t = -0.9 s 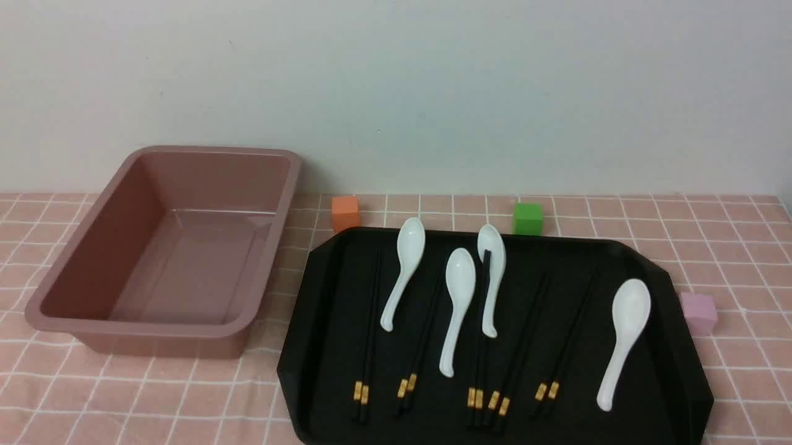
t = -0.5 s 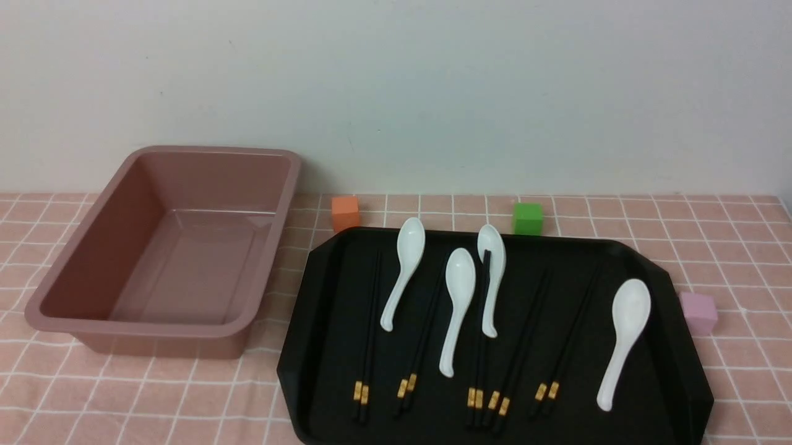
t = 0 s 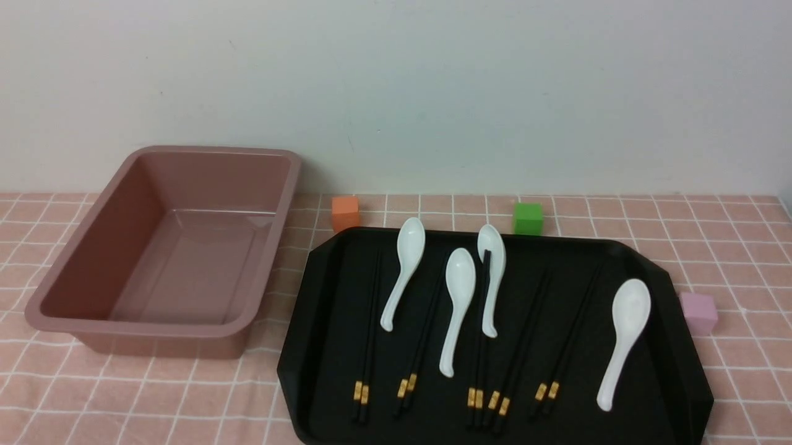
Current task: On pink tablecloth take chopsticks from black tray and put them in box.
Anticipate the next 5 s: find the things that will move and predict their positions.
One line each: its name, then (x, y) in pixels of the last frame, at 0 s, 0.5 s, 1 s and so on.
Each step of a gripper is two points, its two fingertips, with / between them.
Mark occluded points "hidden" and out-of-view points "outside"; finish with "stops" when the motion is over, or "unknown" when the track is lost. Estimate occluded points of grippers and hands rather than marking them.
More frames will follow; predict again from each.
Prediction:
black chopstick with gold band: (366, 337) (366, 337) (366, 337) (366, 337) (366, 337) (361, 319) (359, 276) (358, 232) (194, 242) (182, 258) (180, 266)
black chopstick with gold band: (371, 339) (371, 339) (371, 339) (371, 339) (371, 339) (368, 318) (366, 274) (364, 231) (200, 241) (199, 259) (208, 267)
robot's left gripper: outside (8, 424)/(13, 409) (124, 370)/(124, 370) (349, 373)/(349, 373) (358, 383)/(376, 387) (343, 375)/(376, 379) (343, 377)/(356, 378) (331, 288)/(346, 290) (160, 285)/(174, 285) (158, 275)/(189, 275) (109, 220)/(120, 218)

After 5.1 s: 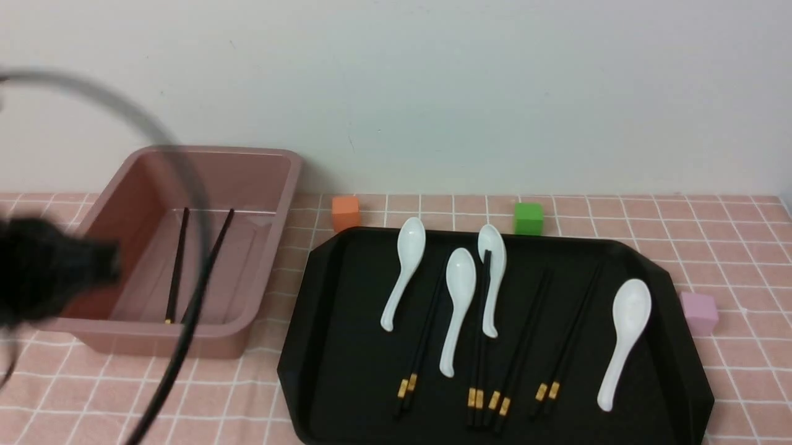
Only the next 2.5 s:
robot's left gripper: (104, 256)/(104, 256) (36, 425)/(36, 425) (40, 425)/(40, 425) outside outside outside

